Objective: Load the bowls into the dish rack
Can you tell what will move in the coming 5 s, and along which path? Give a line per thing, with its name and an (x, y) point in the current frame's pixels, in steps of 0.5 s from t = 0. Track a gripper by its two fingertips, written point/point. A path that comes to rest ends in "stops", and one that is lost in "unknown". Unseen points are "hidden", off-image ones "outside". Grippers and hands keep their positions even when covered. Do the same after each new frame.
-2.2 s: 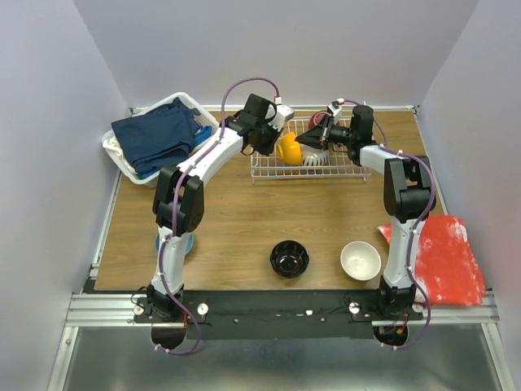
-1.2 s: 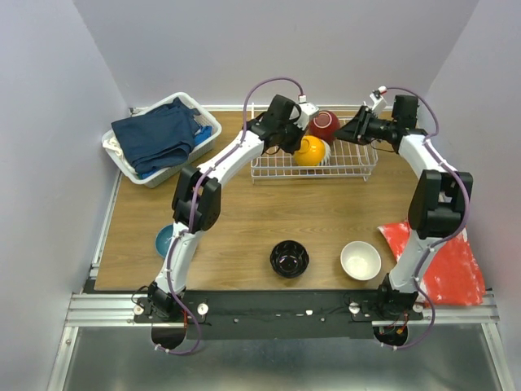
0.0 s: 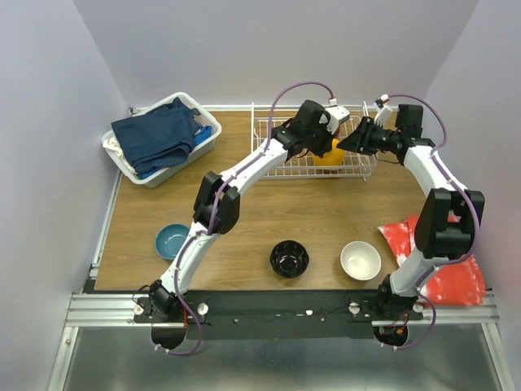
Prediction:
yellow bowl: (328, 152) (336, 151) (341, 150) stops
robot's left gripper: (330, 148)/(330, 148) (339, 142)/(339, 142) (341, 134)/(341, 134) (292, 105)/(292, 105) (302, 120)/(302, 120) (318, 120)/(318, 120) (330, 123)/(330, 123) (323, 116)/(323, 116) (261, 107)/(261, 107) (257, 144)/(257, 144) (256, 148)/(256, 148)
robot's right gripper: (338, 146)/(343, 147) (360, 142)/(366, 144) (364, 147)/(370, 150) (371, 147)/(371, 147) (373, 146)/(373, 146) (377, 147)/(377, 147) (378, 146)/(378, 147) (376, 140)/(377, 140) (324, 123)/(324, 123) (303, 123)/(303, 123) (309, 127)/(309, 127)

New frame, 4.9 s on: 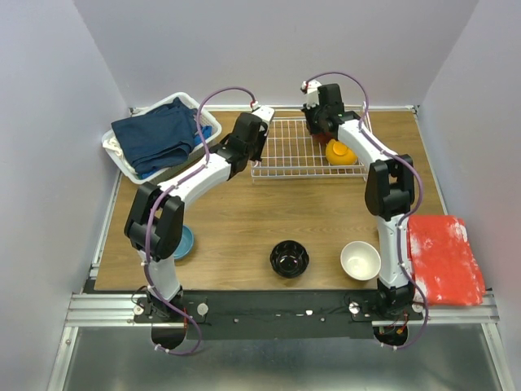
dark red bowl: (328, 129) (334, 129) hidden (348, 126) stops
robot's left gripper: (256, 147)/(256, 147) (257, 149)/(257, 149) (257, 147)/(257, 147) (253, 88)/(273, 97) (186, 145)/(212, 161) (144, 205)/(169, 222) (125, 176)/(156, 180) (117, 166)/(150, 166) (113, 162)/(147, 161) (117, 159)/(150, 159) (132, 165)/(162, 167)
robot's right gripper: (307, 127)/(307, 127) (319, 123)/(319, 123) (328, 127)/(328, 127) (323, 107)/(334, 100) (323, 168)/(333, 156) (284, 187)/(288, 171) (225, 222)/(220, 205) (199, 242)/(193, 227) (191, 246)/(184, 231) (222, 246)/(217, 230) (281, 237)/(282, 224)

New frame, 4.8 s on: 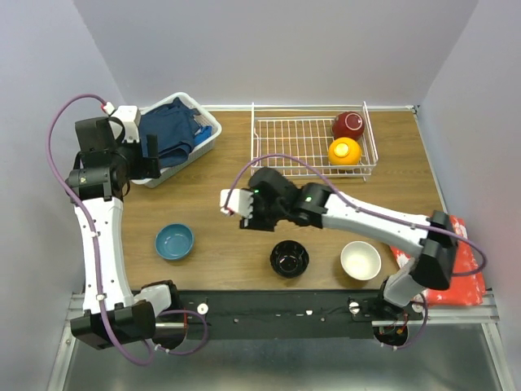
tan bowl with black interior: (289, 258) (289, 258) (289, 258) (289, 258) (289, 258) (289, 258) (287, 258) (258, 221) (267, 146) (278, 124) (279, 117)
robot's left gripper: (128, 163)/(159, 163) (133, 162)/(162, 165) (137, 160)/(165, 163) (140, 161)/(168, 164) (139, 162)/(167, 166) (138, 166)/(167, 171) (139, 171)/(168, 177) (145, 169)/(173, 176) (183, 136)/(207, 151) (216, 127)/(237, 143) (236, 132)/(255, 148)
robot's right gripper: (254, 224)/(254, 207) (303, 249)/(303, 238) (324, 245)/(326, 234) (305, 252)/(301, 242) (304, 275)/(297, 268) (298, 276)/(293, 270) (297, 275)/(295, 273) (262, 243)/(262, 243) (268, 145)/(268, 145) (285, 119)/(285, 119) (282, 114)/(282, 114)

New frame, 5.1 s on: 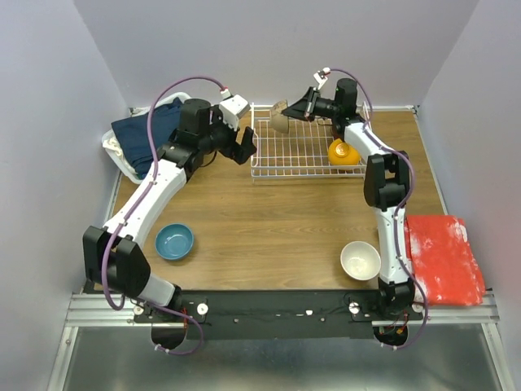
tan bowl with black interior: (279, 116) (280, 121) (287, 122) (298, 129) (312, 131) stops
beige bowl with white interior: (361, 261) (361, 261) (361, 261) (361, 261) (361, 261) (361, 261) (361, 261) (361, 262) (330, 235) (323, 228) (323, 229)
robot's left gripper: (238, 134)/(257, 149) (243, 131)/(262, 145) (247, 130)/(266, 145) (248, 136)/(266, 150) (243, 132)/(262, 148) (235, 133)/(255, 150) (232, 136)/(252, 153) (230, 141)/(249, 159) stops
robot's right gripper: (281, 114)/(281, 114) (282, 118)/(282, 118) (297, 116)/(299, 117) (312, 115)/(316, 117) (323, 133)/(329, 131) (353, 225)/(351, 217) (346, 246)/(341, 239) (348, 248)/(347, 247) (320, 218)/(320, 218) (313, 205)/(312, 198) (332, 239)/(329, 233)

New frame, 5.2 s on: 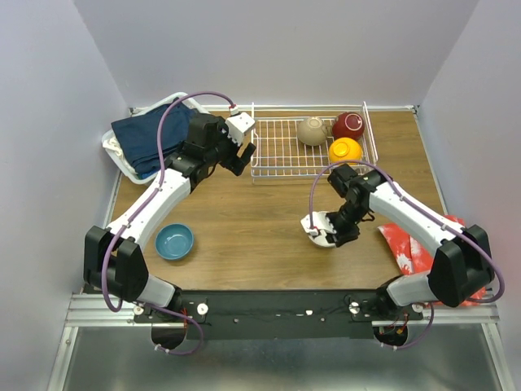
beige bowl with white interior: (323, 229) (323, 226) (323, 226) (323, 226) (309, 182) (296, 132) (290, 126) (286, 122) (288, 124) (295, 122) (300, 122)
robot's left gripper: (230, 142)/(250, 160) (230, 142)/(250, 160) (232, 146)/(251, 162) (232, 146)/(251, 162) (234, 140)/(253, 157) (233, 131)/(254, 145) (235, 135)/(256, 148) (243, 136)/(263, 150) (249, 136)/(268, 150) stops
robot's right gripper: (337, 246)/(333, 239) (339, 249)/(335, 243) (338, 243)/(334, 236) (334, 243)/(332, 239) (318, 203)/(318, 203) (299, 137)/(299, 137) (291, 122)/(291, 122) (289, 119)/(289, 119) (295, 121)/(295, 121) (304, 120)/(306, 121) (334, 108)/(337, 108)

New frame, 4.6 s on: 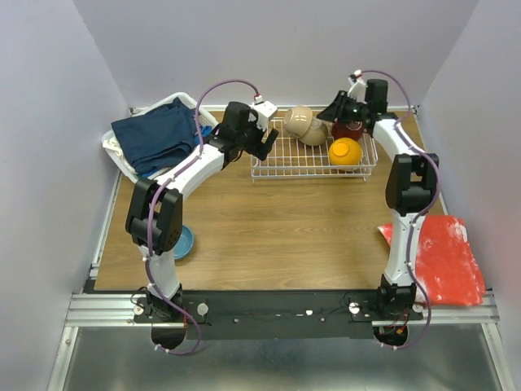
beige bowl with white interior: (299, 121) (300, 122) (301, 123) (302, 124) (305, 124) (313, 125) (313, 125) (313, 125) hidden (313, 125) (313, 125)
robot's left gripper: (252, 135)/(270, 148) (249, 133)/(268, 146) (247, 133)/(266, 146) (246, 133)/(265, 146) (245, 136)/(264, 149) (245, 136)/(264, 149) (247, 121)/(267, 134) (150, 103)/(181, 110) (121, 154)/(151, 150) (108, 184)/(139, 174) (106, 180)/(138, 172)
robot's right gripper: (318, 117)/(321, 118) (330, 107)/(331, 107) (290, 108)/(290, 108) (294, 113)/(294, 113) (301, 111)/(301, 111) (315, 110)/(315, 110) (316, 105)/(317, 104) (278, 138)/(280, 129) (213, 214)/(209, 205) (198, 241)/(192, 229) (193, 253)/(184, 243)

